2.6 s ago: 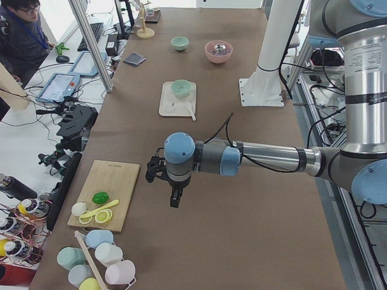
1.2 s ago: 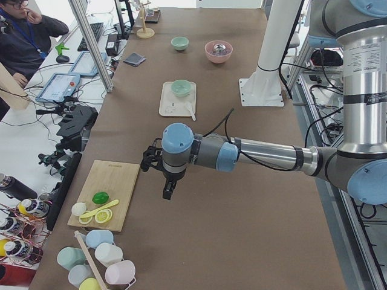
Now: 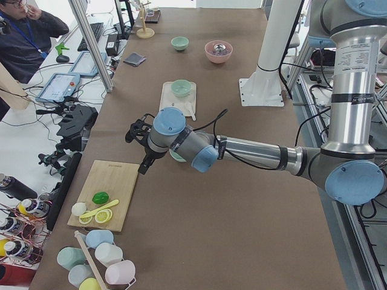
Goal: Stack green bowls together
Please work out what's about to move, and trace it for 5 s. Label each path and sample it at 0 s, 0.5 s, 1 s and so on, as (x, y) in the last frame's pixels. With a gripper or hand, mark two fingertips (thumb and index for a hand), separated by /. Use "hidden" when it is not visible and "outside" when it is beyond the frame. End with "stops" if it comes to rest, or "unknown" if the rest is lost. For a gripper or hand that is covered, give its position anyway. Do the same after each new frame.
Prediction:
green bowl: (181, 153) (181, 153) (181, 153) (181, 153) (181, 153) (181, 153) (181, 153) (181, 153) (181, 153) (181, 153) (179, 136)
hand on the right: (27, 11)/(26, 5) (31, 4)/(28, 1) (31, 6)/(28, 3) (30, 9)/(27, 5) (30, 11)/(25, 7) (30, 11)/(25, 8) (30, 12)/(26, 9) (30, 13)/(26, 10) (30, 13)/(26, 10) (30, 13)/(26, 10) (52, 20)/(51, 17)
robot's left gripper: (144, 170)/(156, 153) (151, 163)/(159, 146) (157, 162)/(162, 146) (169, 165)/(172, 150) (178, 167)/(181, 153) (181, 165)/(182, 156) (181, 161)/(182, 158) stops
robot's right gripper: (193, 2)/outside (186, 10)/(186, 6) (183, 20)/(184, 14) stops

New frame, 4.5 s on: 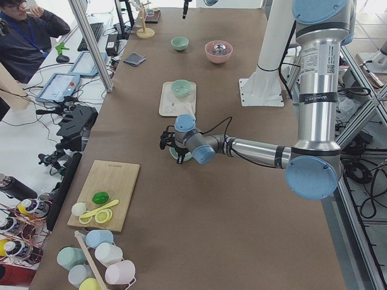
green bowl: (181, 153) (179, 136) (178, 119) (177, 101) (179, 90) (182, 79) (182, 79) (181, 81) (181, 83) stops
green plastic tool: (61, 48) (61, 48) (62, 48) (62, 48) (62, 48) (62, 48) (68, 48) (76, 48) stops
hand on the right: (30, 13)/(26, 10) (52, 20)/(51, 17) (73, 27)/(75, 25) (95, 34)/(100, 33) (80, 39)/(86, 40) (66, 43)/(72, 47) (69, 45)/(75, 48) (76, 46)/(82, 48) (75, 46)/(82, 47) stops
robot's left gripper: (181, 161)/(181, 159) (181, 159)/(181, 158) (176, 142)/(176, 141) (175, 110)/(175, 109) (182, 89)/(182, 88) (183, 84)/(183, 83) (183, 85)/(183, 85) (182, 88)/(182, 87) (181, 88)/(181, 88) stops

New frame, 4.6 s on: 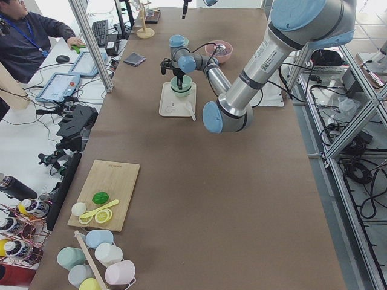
hand on the right: (73, 47)/(82, 47) (72, 47)/(81, 47) (71, 46)/(80, 46) (71, 43)/(78, 44) (71, 41)/(76, 42) stops
robot's left gripper: (181, 91)/(181, 90) (181, 91)/(181, 91) (180, 92)/(180, 91) (180, 92)/(180, 92) (180, 93)/(180, 92) (180, 94)/(180, 88) (178, 96)/(180, 85) (172, 103)/(177, 93) (162, 151)/(170, 136) (166, 201)/(173, 183) (168, 208)/(176, 190)
robot's right gripper: (184, 20)/(185, 14) (184, 20)/(185, 14) (184, 20)/(185, 14) (184, 20)/(185, 14) (184, 20)/(185, 14) (184, 20)/(185, 14) (183, 20)/(184, 14) (182, 21)/(183, 16) (181, 26)/(183, 20) (183, 34)/(184, 27) (182, 38)/(183, 32)

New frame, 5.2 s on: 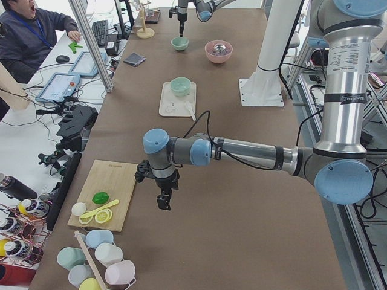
robot's right gripper: (182, 38)/(183, 33) (181, 38)/(182, 34) (181, 39)/(181, 37) (181, 39)/(181, 38) (181, 39)/(182, 38) (181, 39)/(182, 38) (181, 40)/(182, 38) (181, 40)/(182, 38) (181, 40)/(182, 39) (181, 40)/(182, 39) (178, 40)/(178, 40)

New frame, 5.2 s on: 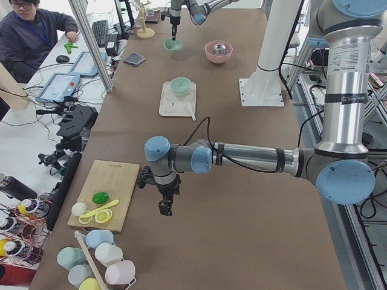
green bowl: (173, 46) (175, 53) (178, 60) (181, 66) (184, 70) (182, 73) (180, 75) (180, 77) (180, 79) stops
robot's left gripper: (170, 214)/(177, 195) (170, 216)/(177, 197) (171, 217)/(178, 198) (173, 219)/(180, 200) (181, 226)/(187, 206) (185, 229)/(190, 209) (185, 230)/(190, 210) (186, 231)/(191, 211) stops
robot's right gripper: (175, 41)/(175, 41) (169, 48)/(169, 47) (174, 54)/(174, 54) (182, 62)/(182, 62) (187, 68)/(187, 68) (185, 68)/(185, 68) (180, 70)/(180, 69) (179, 71)/(179, 71) (180, 73)/(180, 73) (180, 75)/(180, 75) (180, 76)/(180, 76)

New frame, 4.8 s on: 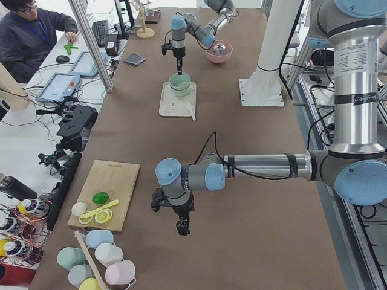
robot's left gripper: (188, 232)/(192, 212) (188, 232)/(192, 212) (187, 232)/(192, 211) (187, 232)/(192, 211) (187, 232)/(191, 211) (187, 232)/(191, 211) (184, 230)/(188, 210) (176, 227)/(180, 205) (175, 225)/(179, 204) (172, 219)/(178, 199) (169, 214)/(175, 194)
robot's right gripper: (180, 76)/(180, 75) (180, 76)/(180, 76) (180, 77)/(180, 77) (180, 78)/(180, 78) (180, 78)/(180, 78) (176, 74)/(176, 69) (170, 53)/(169, 47) (175, 30)/(173, 23) (189, 14)/(188, 7) (194, 2)/outside (198, 1)/outside

